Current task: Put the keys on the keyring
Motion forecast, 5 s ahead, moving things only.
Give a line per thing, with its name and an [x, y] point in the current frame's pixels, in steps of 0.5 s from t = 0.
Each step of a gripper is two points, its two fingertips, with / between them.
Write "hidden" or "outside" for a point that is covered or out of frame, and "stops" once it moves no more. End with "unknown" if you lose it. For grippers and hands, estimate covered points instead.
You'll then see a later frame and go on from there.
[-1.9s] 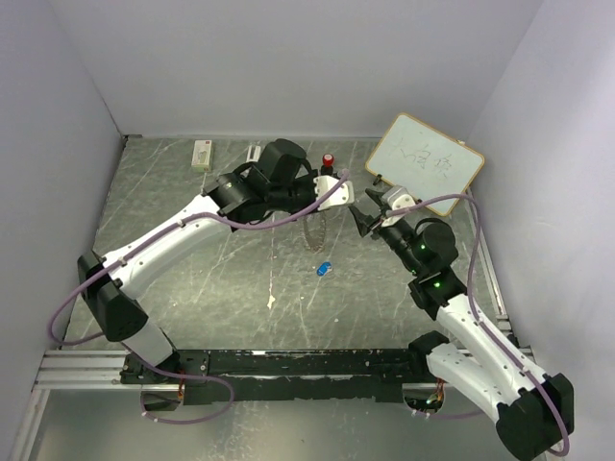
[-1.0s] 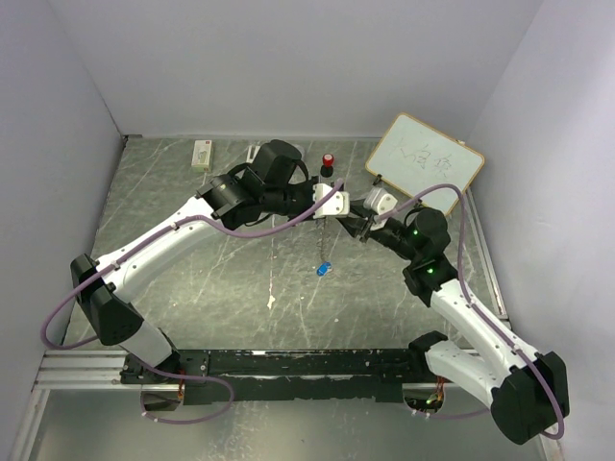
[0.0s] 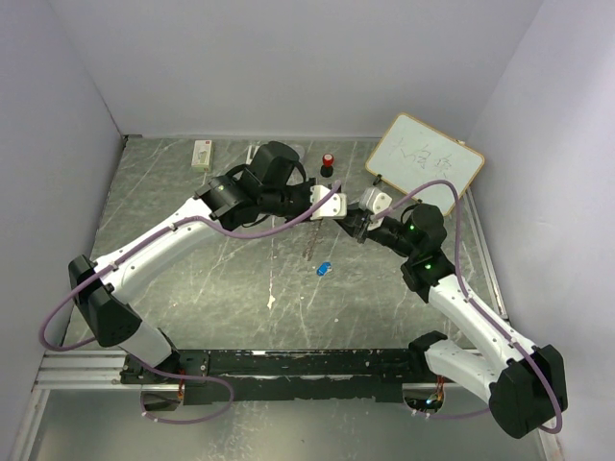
large metal keyring: [315, 233] [320, 234] [319, 235] [325, 236] [327, 231] [322, 226] [319, 225] [319, 225] [320, 224] [321, 223] [323, 208]
robot's left gripper: [325, 212]/[325, 212] [326, 212]/[326, 212] [324, 213]/[324, 213] [316, 179]/[321, 196] [304, 196]/[314, 214] [310, 186]/[320, 202] [318, 194]/[324, 204] [323, 200]/[325, 205] [326, 201]/[326, 201] [323, 200]/[323, 200] [319, 186]/[319, 186]
robot's right gripper: [325, 212]/[327, 207] [325, 213]/[327, 209] [324, 213]/[325, 211] [326, 211]/[327, 210] [330, 204]/[331, 203] [329, 199]/[330, 198] [328, 200]/[329, 199] [328, 201]/[329, 200] [328, 201]/[329, 200] [334, 198]/[339, 192] [333, 205]/[346, 192]

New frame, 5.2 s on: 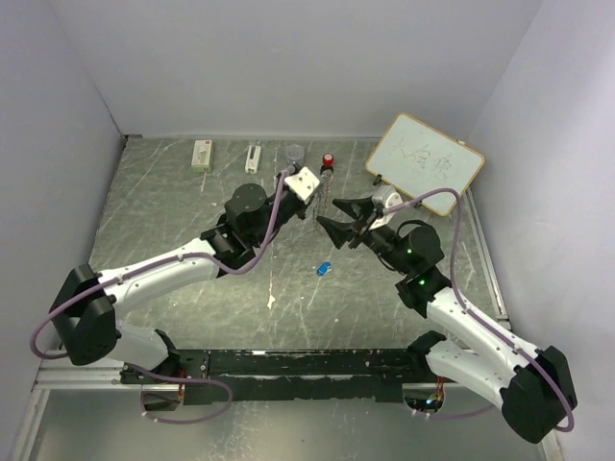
large metal keyring: [323, 200] [330, 191] hidden hidden hidden hidden [351, 198] [346, 202] [341, 218] [340, 222] [339, 224]
key with blue tag: hidden hidden hidden hidden hidden hidden hidden hidden [328, 216] [322, 220] [316, 222]
robot's left gripper: [322, 177]/[322, 177] [329, 167]/[329, 167] [335, 176]/[335, 176] [340, 182]/[340, 182] [340, 177]/[340, 177] [340, 185]/[340, 185] [323, 180]/[323, 180] [309, 173]/[314, 179] [304, 206]/[313, 218] [303, 210]/[313, 223] [315, 195]/[324, 207]
robot's right gripper: [319, 215]/[333, 199] [314, 208]/[333, 195] [335, 192]/[340, 190] [343, 198]/[349, 195] [351, 196]/[356, 193] [355, 199]/[360, 196] [363, 196]/[369, 194] [355, 202]/[361, 199] [341, 207]/[346, 204] [333, 212]/[338, 207] [330, 213]/[335, 209]

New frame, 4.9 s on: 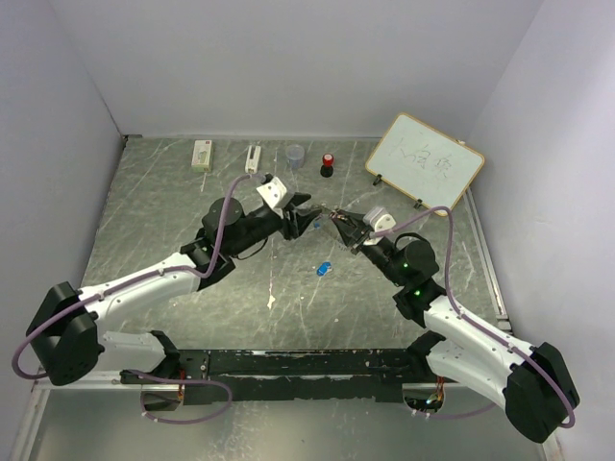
large metal keyring: [339, 225] [334, 218] [333, 218] [332, 219] [334, 219] [329, 209] [318, 189] [314, 187] [297, 187] [301, 192] [292, 200]
key with blue tag: [317, 223] [316, 211] [315, 211] [315, 212] [313, 210] [311, 206] hidden [303, 145] [300, 151] [295, 157] [295, 161]
robot's left gripper: [310, 196]/[321, 208] [309, 211]/[319, 224] [307, 209]/[319, 226] [312, 210]/[324, 226] [321, 213]/[321, 213] [313, 186]/[313, 186] [294, 155]/[294, 155] [300, 141]/[300, 141] [300, 154]/[300, 154] [296, 158]/[296, 158] [295, 160]/[295, 160]
robot's right gripper: [331, 213]/[336, 209] [330, 204]/[335, 200] [330, 202]/[335, 198] [328, 204]/[332, 200] [328, 204]/[333, 200] [332, 201]/[337, 197] [326, 203]/[347, 188] [337, 176]/[362, 161] [339, 165]/[362, 148] [336, 167]/[357, 147] [326, 173]/[344, 152]

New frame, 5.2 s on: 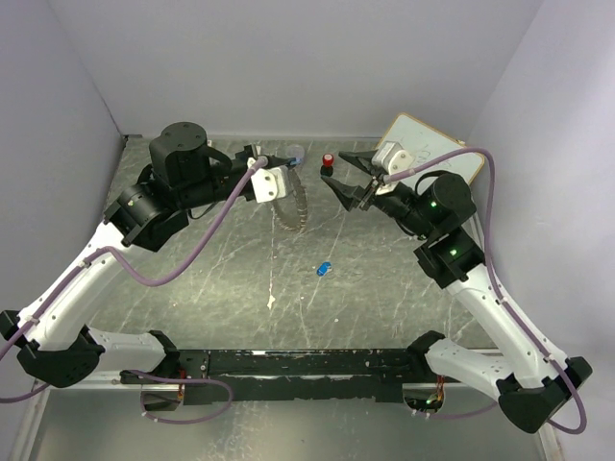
large metal keyring: [290, 199] [314, 199] [299, 204] [311, 204] [307, 206] [308, 206] [314, 202] [322, 197] [332, 194] [325, 187] [310, 173]
key with blue tag: [295, 161] [296, 165] [297, 170] [302, 174] [305, 176] [306, 175] [305, 169] [306, 164] [308, 162] [308, 153] [308, 133]
robot's left gripper: [295, 161]/[295, 161] [296, 165]/[296, 165] [299, 169]/[299, 169] [303, 172]/[303, 172] [306, 175]/[306, 175] [305, 174]/[305, 174] [301, 165]/[301, 165] [302, 163]/[302, 163] [306, 164]/[306, 164] [302, 151]/[302, 151] [305, 134]/[305, 134]
robot's right gripper: [323, 173]/[338, 153] [318, 174]/[328, 159] [316, 175]/[324, 159] [308, 180]/[314, 167] [305, 183]/[308, 174] [306, 181]/[307, 179] [314, 173]/[315, 171] [323, 162]/[324, 160] [323, 150]/[324, 149] [323, 149]/[324, 148] [331, 153]/[360, 125]

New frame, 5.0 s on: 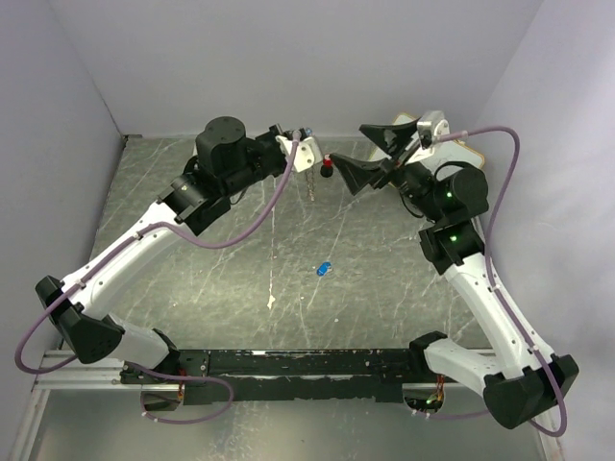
large metal keyring: [309, 173] [302, 180] [299, 197] [289, 200] [286, 199] [292, 184] [297, 181] [294, 185] [304, 185] stops
robot's left gripper: [305, 134]/[305, 134] [303, 134]/[303, 134] [287, 180]/[287, 180] [283, 185]/[283, 185] [284, 180]/[284, 180] [288, 169]/[288, 169] [291, 166]/[291, 166] [294, 165]/[294, 165] [297, 167]/[297, 167] [305, 167]/[305, 167] [306, 166]/[306, 166]
robot's right gripper: [331, 152]/[360, 125] [353, 138]/[392, 129] [354, 148]/[392, 140] [354, 152]/[392, 146] [347, 169]/[379, 165] [336, 186]/[364, 181] [327, 193]/[354, 180] [324, 182]/[346, 169] [315, 169]/[326, 158] [306, 170]/[314, 159] [306, 168]/[307, 166]

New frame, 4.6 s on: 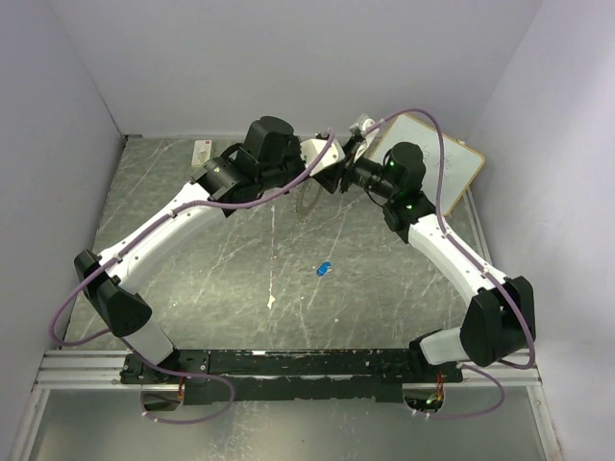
large metal keyring: [309, 188] [304, 185] [309, 182] [317, 187] [321, 182] [322, 180] [327, 179] [329, 178] [331, 178] [330, 177] [323, 176]
key with blue tag: hidden hidden hidden [319, 155] [326, 146] [327, 144] [329, 143] hidden hidden hidden hidden
robot's left gripper: [305, 167]/[305, 167] [306, 166]/[306, 166] [294, 140]/[310, 166] [267, 131]/[290, 156] [304, 159]/[315, 175] [318, 166]/[325, 176] [319, 162]/[328, 173] [302, 150]/[317, 161] [307, 149]/[320, 161] [307, 154]/[321, 166] [310, 153]/[324, 164]
robot's right gripper: [306, 169]/[313, 160] [306, 168]/[307, 167] [308, 167]/[309, 166] [325, 157]/[326, 156] [329, 151]/[330, 150] [330, 150]/[331, 149] [332, 148]/[333, 147] [333, 147]/[333, 146] [334, 146]/[335, 145] [334, 142]/[335, 141] [329, 143]/[329, 143]

